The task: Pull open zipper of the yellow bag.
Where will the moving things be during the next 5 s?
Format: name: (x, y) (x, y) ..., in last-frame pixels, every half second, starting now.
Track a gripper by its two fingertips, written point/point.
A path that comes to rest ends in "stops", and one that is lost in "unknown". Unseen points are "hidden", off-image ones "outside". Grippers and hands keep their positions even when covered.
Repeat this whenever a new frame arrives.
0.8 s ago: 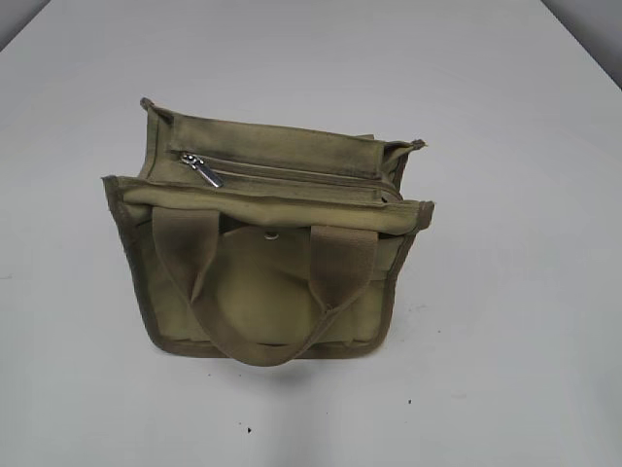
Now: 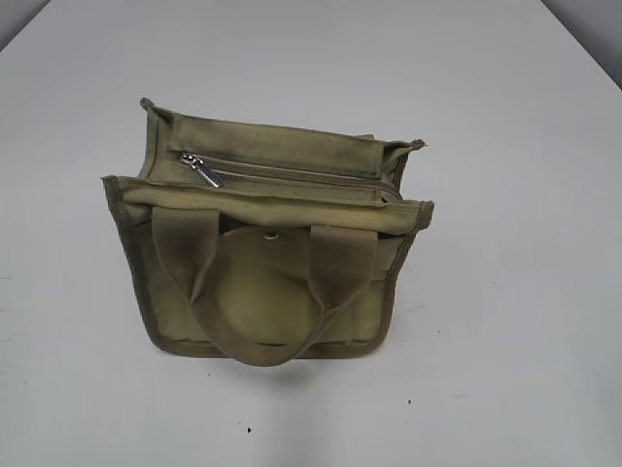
silver zipper pull: (201, 169) (201, 169) (201, 169) (201, 169) (201, 169) (202, 167) (207, 161) (214, 157) (211, 157) (212, 156) (217, 155)
robot's left gripper: outside outside outside outside/(15, 109) (121, 128)/(144, 102) (187, 145)/(211, 122) (213, 130)/(220, 121) (222, 121)/(224, 119) (224, 117)/(225, 115) (227, 113)/(228, 111) (227, 112)/(229, 110)
robot's right gripper: outside outside outside outside (465, 184)/(520, 136) (307, 133)/(351, 85) (212, 134)/(247, 85) (211, 147)/(229, 120) (210, 162)/(227, 136) (202, 175)/(218, 146) (221, 177)/(230, 161)

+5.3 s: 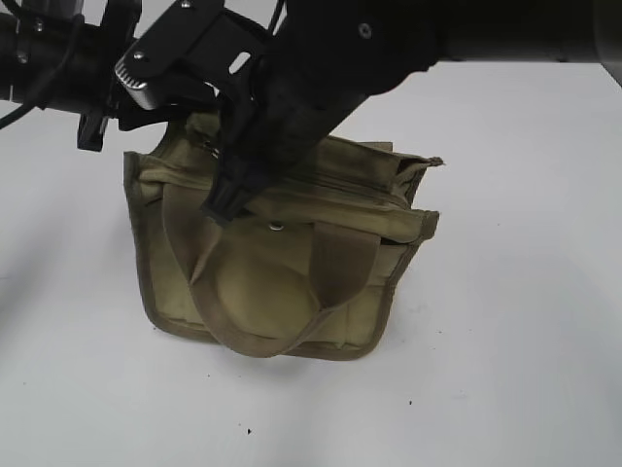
silver zipper pull: (220, 156) (330, 153) (376, 190) (388, 200) (380, 192) stops
robot's left gripper: (228, 112)/(229, 110) (230, 108)/(231, 106) (232, 109)/(233, 107) (184, 86)/(211, 49) outside outside stops
robot's right gripper: (236, 177)/(236, 176) (362, 167)/(362, 167) (441, 185)/(442, 184) (459, 159)/(522, 122) outside outside stops

